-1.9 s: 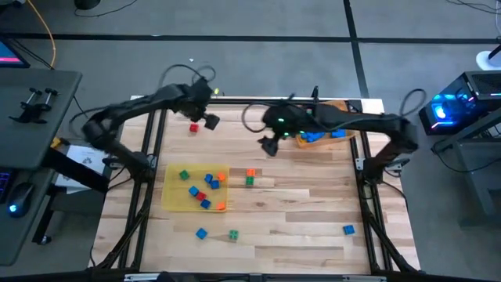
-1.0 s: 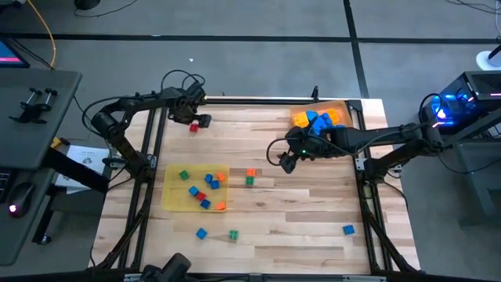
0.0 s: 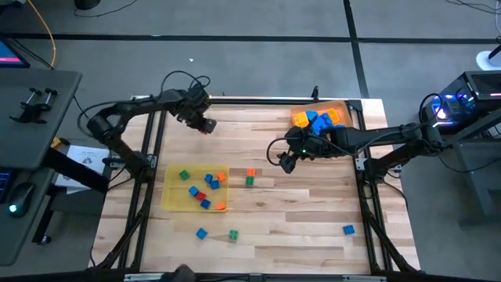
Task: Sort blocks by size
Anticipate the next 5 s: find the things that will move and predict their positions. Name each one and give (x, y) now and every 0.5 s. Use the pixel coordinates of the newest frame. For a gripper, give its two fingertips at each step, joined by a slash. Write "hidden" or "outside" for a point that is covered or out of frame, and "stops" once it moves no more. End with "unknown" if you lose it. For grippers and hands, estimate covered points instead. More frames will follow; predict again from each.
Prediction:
small red block: (204, 130) (198, 170) (193, 202) (192, 199) stops
small orange block: (250, 172) (250, 172) (250, 172) (250, 172) (250, 172) hidden hidden hidden (254, 162) (247, 171) (235, 184)
robot's left gripper: (203, 130)/(207, 131) (191, 174)/(192, 178) (191, 179)/(195, 191) (204, 151)/(208, 160) (190, 151)/(188, 165) (184, 142)/(182, 155) (190, 142)/(191, 155) stops
robot's right gripper: (277, 156)/(287, 144) (278, 153)/(288, 140) (268, 159)/(276, 146) (242, 178)/(247, 164) (250, 169)/(250, 169) (251, 173)/(251, 173) (250, 160)/(250, 160) (248, 167)/(252, 158) (248, 166)/(252, 152) (251, 162)/(253, 156) (207, 168)/(209, 161)

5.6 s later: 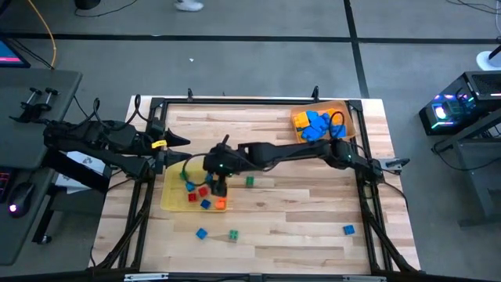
small green block: (250, 181) (250, 181) (250, 181) (250, 181) hidden hidden hidden hidden (260, 183) hidden hidden
robot's right gripper: (205, 184)/(207, 168) (245, 189)/(245, 173) (261, 191)/(266, 177) (255, 193)/(258, 178) (246, 193)/(249, 178) (246, 192)/(248, 177) (246, 190)/(248, 176) (247, 186)/(248, 180) (239, 177)/(240, 173) (253, 180)/(255, 165) (257, 193)/(262, 179)

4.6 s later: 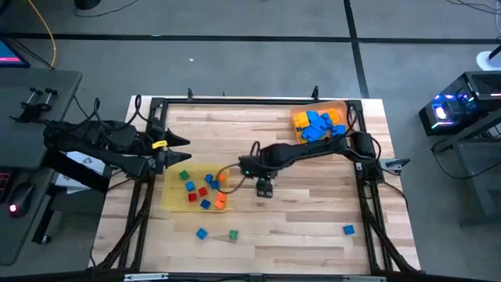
small green block: hidden hidden hidden hidden hidden (217, 168) (212, 188) (211, 192) stops
robot's left gripper: (190, 142)/(191, 155) (190, 142)/(191, 155) (190, 142)/(191, 155) (190, 142)/(191, 155) (190, 142)/(191, 155) (190, 142)/(191, 155) (190, 142)/(192, 155) (186, 194)/(187, 205) (180, 229)/(191, 238) (193, 224)/(205, 235) (199, 228)/(211, 238)
robot's right gripper: (260, 186)/(262, 171) (257, 191)/(262, 177) (258, 189)/(265, 177) (256, 191)/(263, 178) (264, 184)/(266, 178) (211, 175)/(213, 169) (205, 192)/(210, 176) (233, 163)/(238, 143) (255, 139)/(263, 120) (255, 132)/(264, 114) (256, 133)/(264, 114)

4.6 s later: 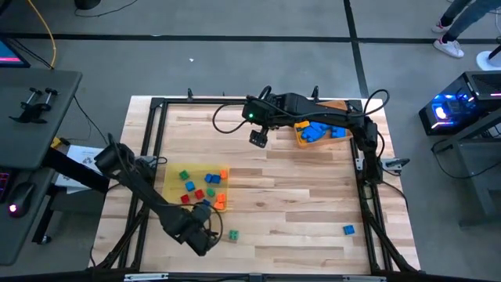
small red block: (185, 199) hidden hidden hidden (174, 204) stops
robot's left gripper: (193, 224)/(205, 234) (198, 229)/(210, 238) (201, 227)/(204, 231) (196, 176)/(199, 181) (189, 184)/(193, 194) (200, 169)/(203, 182) (207, 159)/(211, 171) (210, 159)/(215, 170) (211, 164)/(214, 178) stops
robot's right gripper: (255, 132)/(264, 114) (256, 133)/(264, 114) (260, 135)/(267, 115) (272, 131)/(283, 113) (275, 165)/(285, 146) (257, 214)/(261, 194) (249, 218)/(249, 196) (246, 243)/(244, 221) (230, 247)/(233, 225) (232, 248)/(235, 227) (231, 243)/(234, 228)

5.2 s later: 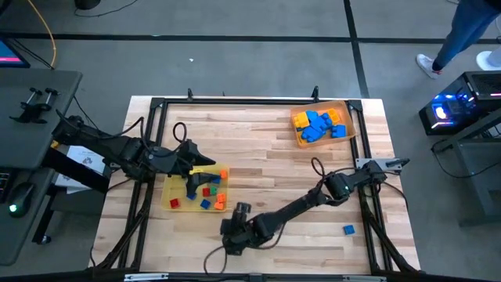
small green block: hidden (273, 226) hidden hidden hidden hidden hidden (207, 195) (208, 199) stops
robot's left gripper: (215, 163)/(218, 176) (201, 156)/(193, 171) (205, 159)/(199, 174) (207, 164)/(201, 179) (207, 165)/(201, 180) (207, 165)/(201, 180) (207, 165)/(201, 179) (208, 165)/(202, 179) (208, 163)/(203, 177) stops
robot's right gripper: (228, 232)/(230, 222) (218, 206)/(218, 205) (265, 204)/(268, 195) (273, 225)/(283, 216) (272, 228)/(283, 221) (271, 228)/(282, 221) (272, 225)/(278, 221) (209, 194)/(214, 188) (218, 190)/(227, 177) (331, 219)/(340, 205) (352, 237)/(354, 220)

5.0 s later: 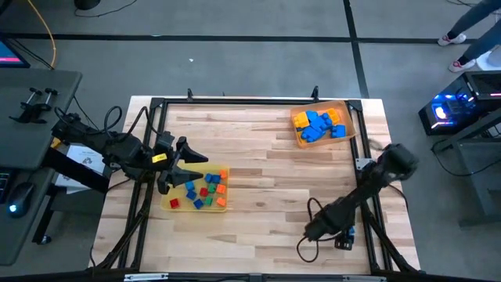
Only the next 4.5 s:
small blue block: (348, 230) (348, 230) (348, 230) hidden hidden (228, 184) hidden hidden (214, 202) (214, 202)
robot's left gripper: (208, 160)/(203, 175) (208, 160)/(203, 174) (208, 160)/(203, 174) (208, 161)/(203, 175) (208, 161)/(204, 175) (208, 162)/(204, 175) (197, 149)/(191, 163) (198, 150)/(192, 164) (196, 148)/(190, 162) (194, 144)/(191, 160)
robot's right gripper: (352, 237)/(354, 220) (350, 240)/(350, 224) (352, 238)/(351, 224) (349, 230)/(348, 223) (268, 208)/(271, 201) (219, 186)/(222, 180) (205, 190)/(209, 184) (202, 192)/(209, 183) (204, 188)/(209, 176) (263, 182)/(265, 176)

